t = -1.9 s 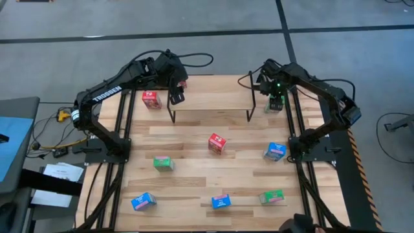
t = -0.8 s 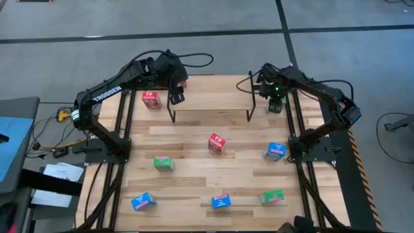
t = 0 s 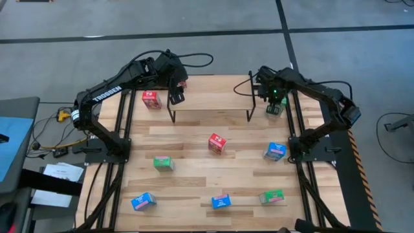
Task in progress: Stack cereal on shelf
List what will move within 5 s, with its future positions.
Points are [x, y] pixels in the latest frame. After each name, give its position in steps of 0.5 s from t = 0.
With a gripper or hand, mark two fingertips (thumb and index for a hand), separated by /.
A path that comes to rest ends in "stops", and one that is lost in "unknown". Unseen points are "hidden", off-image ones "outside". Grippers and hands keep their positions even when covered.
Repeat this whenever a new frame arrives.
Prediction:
green cereal box: [276, 106] [275, 103] [275, 89] [268, 77] [254, 72] [241, 77] [241, 78] [241, 78] [243, 79] stops
robot's left gripper: [180, 76]/[184, 86] [180, 76]/[184, 86] [180, 76]/[184, 86] [180, 76]/[184, 86] [180, 76]/[184, 86] [180, 76]/[184, 86] [180, 76]/[184, 86] [180, 76]/[184, 86] [180, 76]/[184, 86] [180, 78]/[184, 87] [179, 85]/[183, 94]
robot's right gripper: [274, 103]/[274, 102] [274, 98]/[274, 98] [275, 82]/[275, 82] [274, 68]/[274, 68] [259, 63]/[260, 62] [246, 74]/[246, 74] [244, 78]/[244, 77] [243, 79]/[244, 75] [242, 78]/[244, 71] [249, 98]/[250, 93] [252, 96]/[254, 92]

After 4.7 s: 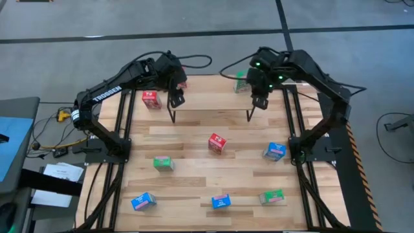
robot's left gripper: [179, 82]/[183, 91] [183, 87]/[187, 96] [186, 86]/[190, 95] [187, 86]/[191, 95] [187, 85]/[191, 95] [187, 85]/[191, 95] [187, 85]/[191, 95] [187, 85]/[191, 95] [186, 92]/[190, 102] [184, 95]/[188, 105] [178, 94]/[183, 104]
robot's right gripper: [251, 97]/[252, 92] [249, 97]/[251, 93] [240, 99]/[241, 95] [236, 95]/[238, 90] [235, 88]/[237, 84] [235, 90]/[237, 85] [243, 92]/[245, 87] [243, 93]/[245, 88] [246, 96]/[248, 92] [253, 110]/[255, 105] [251, 132]/[254, 124]

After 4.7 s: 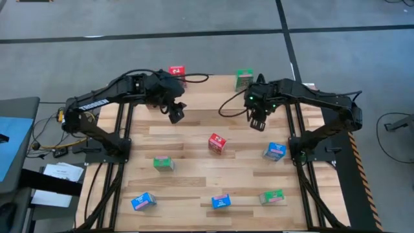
robot's left gripper: [182, 95]/[186, 105] [176, 95]/[180, 105] [175, 95]/[180, 105] [178, 105]/[182, 115] [180, 119]/[182, 130] [179, 130]/[180, 142] stops
robot's right gripper: [253, 119]/[255, 113] [248, 134]/[252, 126] [248, 144]/[251, 136] [239, 160]/[241, 149] [235, 179]/[233, 166] [229, 191]/[226, 177] [231, 202]/[226, 188] [230, 203]/[225, 189] [228, 208]/[223, 193] stops

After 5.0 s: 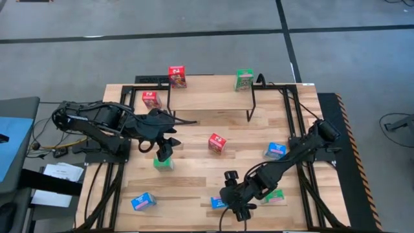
blue cereal box: [220, 201] [220, 201] [218, 194] [215, 187] [213, 180] [209, 157] [205, 126] [210, 97] [214, 81] stops
robot's left gripper: [177, 132]/[181, 142] [177, 132]/[181, 142] [176, 132]/[180, 142] [176, 132]/[180, 142] [175, 130]/[179, 141] [176, 125]/[179, 137] [175, 124]/[179, 136] [175, 121]/[179, 133] [175, 111]/[180, 122] [173, 104]/[179, 114] [173, 104]/[179, 114]
robot's right gripper: [227, 209]/[223, 194] [227, 208]/[224, 194] [226, 206]/[224, 195] [224, 202]/[223, 192] [219, 185]/[218, 174] [214, 163]/[213, 153] [211, 130]/[212, 120] [215, 99]/[215, 90] [221, 79]/[221, 70] [220, 81]/[220, 72] [218, 82]/[218, 73]

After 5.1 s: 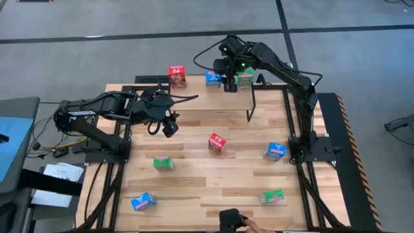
human hand: [245, 229]/[244, 221] [241, 227]/[243, 219] [241, 224]/[244, 217] [242, 222]/[245, 215] [244, 221]/[247, 215] [249, 228]/[253, 220] outside outside outside outside outside
robot's left gripper: [173, 104]/[179, 114] [173, 104]/[179, 114] [173, 104]/[179, 114] [173, 104]/[179, 114] [173, 104]/[179, 114] [173, 104]/[179, 114] [173, 104]/[179, 114] [173, 104]/[180, 114] [176, 112]/[181, 122] stops
robot's right gripper: [218, 82]/[218, 74] [218, 84]/[217, 76] [218, 83]/[218, 72] [217, 81]/[217, 70] [218, 78]/[219, 68] [220, 78]/[221, 67] [229, 81]/[231, 70] [239, 89]/[240, 78] [245, 94]/[247, 83] stops

